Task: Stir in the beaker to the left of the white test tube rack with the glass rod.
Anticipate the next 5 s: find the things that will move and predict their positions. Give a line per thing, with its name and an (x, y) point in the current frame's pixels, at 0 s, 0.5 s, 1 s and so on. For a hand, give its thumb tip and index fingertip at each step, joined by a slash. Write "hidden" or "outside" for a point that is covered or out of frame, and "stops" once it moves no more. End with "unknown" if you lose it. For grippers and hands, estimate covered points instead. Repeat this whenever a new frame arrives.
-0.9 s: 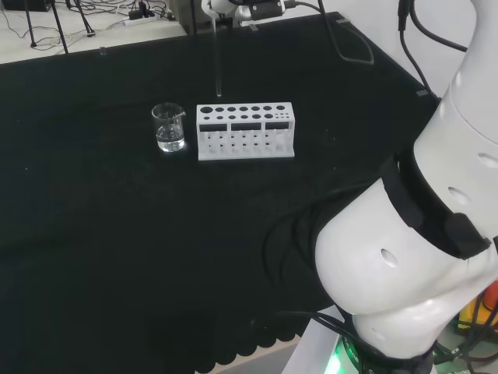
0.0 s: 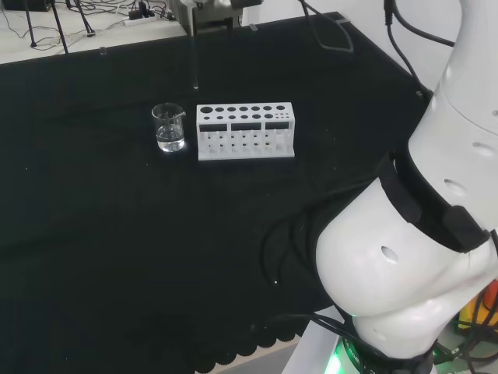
glass rod: (192, 41) (173, 45) (159, 56) (159, 70) (164, 82) (164, 91) (161, 89) (170, 88) (164, 94) (157, 95) (169, 91)
robot hand: (194, 5)/(186, 3) (173, 10)/(165, 8) (159, 19)/(150, 17) (158, 32)/(149, 30) (163, 45)/(155, 43) (164, 57)/(156, 55) (162, 56)/(153, 53) (171, 54)/(162, 52) (164, 60)/(156, 58) (157, 62)/(148, 60) (170, 58)/(161, 55)

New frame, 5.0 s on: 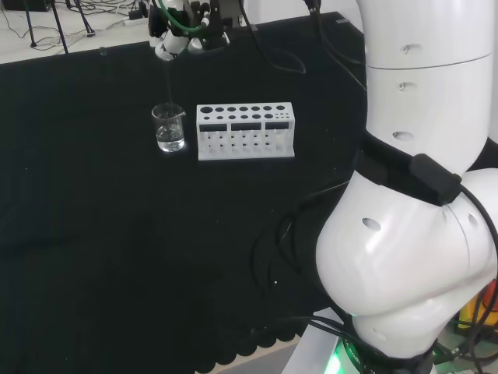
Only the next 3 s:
glass rod: (169, 91) (159, 94) (159, 93) (170, 92) (173, 91) (167, 90) (163, 90)
robot hand: (170, 58)/(161, 55) (159, 60)/(150, 57) (158, 59)/(149, 56) (170, 57)/(162, 55) (174, 57)/(166, 55) (168, 55)/(159, 53) (164, 55)/(156, 52)

